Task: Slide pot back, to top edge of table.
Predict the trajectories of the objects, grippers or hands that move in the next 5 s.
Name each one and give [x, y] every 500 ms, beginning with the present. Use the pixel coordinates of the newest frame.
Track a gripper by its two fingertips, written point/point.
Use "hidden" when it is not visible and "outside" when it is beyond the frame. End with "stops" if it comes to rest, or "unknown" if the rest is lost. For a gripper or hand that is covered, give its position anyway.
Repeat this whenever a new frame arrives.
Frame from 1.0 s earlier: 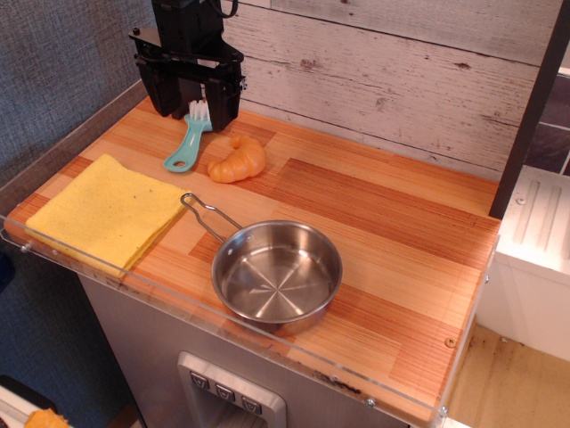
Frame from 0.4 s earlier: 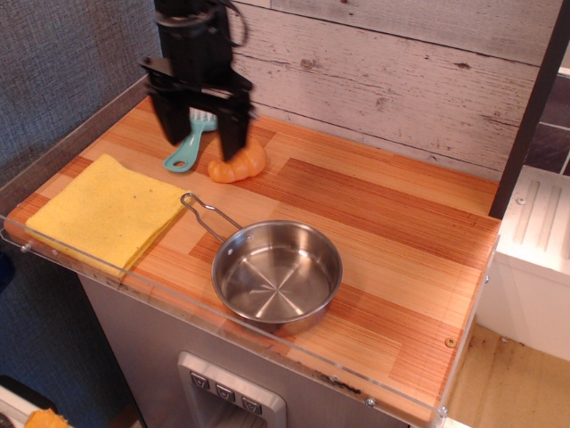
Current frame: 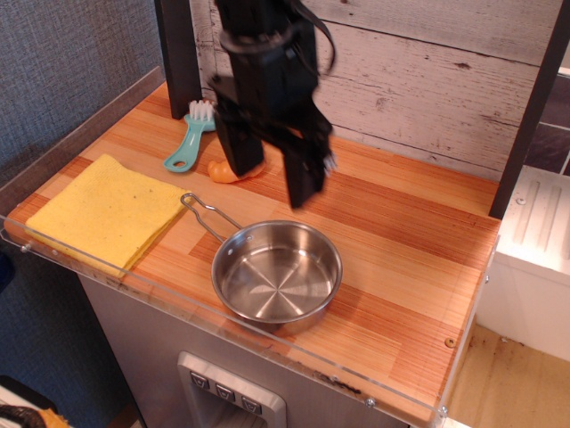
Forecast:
small steel pot: [275, 276] [275, 276] [275, 276] [279, 275] [284, 275] [309, 226] [365, 166] [363, 172] [362, 178] [369, 186] [359, 177]
black robot gripper: [242, 175]/[298, 207] [268, 245]/[324, 287] [293, 316]/[350, 366] [301, 317]/[337, 355] [307, 319]/[322, 336] [337, 269]/[352, 284] [401, 204]/[415, 217] [394, 209]/[407, 222] [387, 214]/[398, 227] [373, 197]/[405, 213] [277, 117]/[335, 129]

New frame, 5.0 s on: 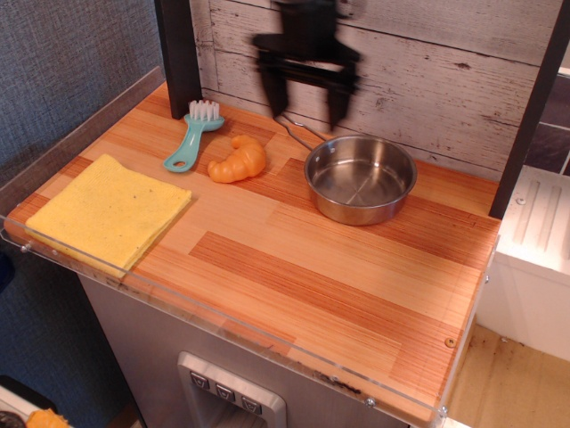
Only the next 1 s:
black robot gripper: [277, 117]/[335, 129] [220, 132]/[271, 148] [197, 152]/[248, 173]

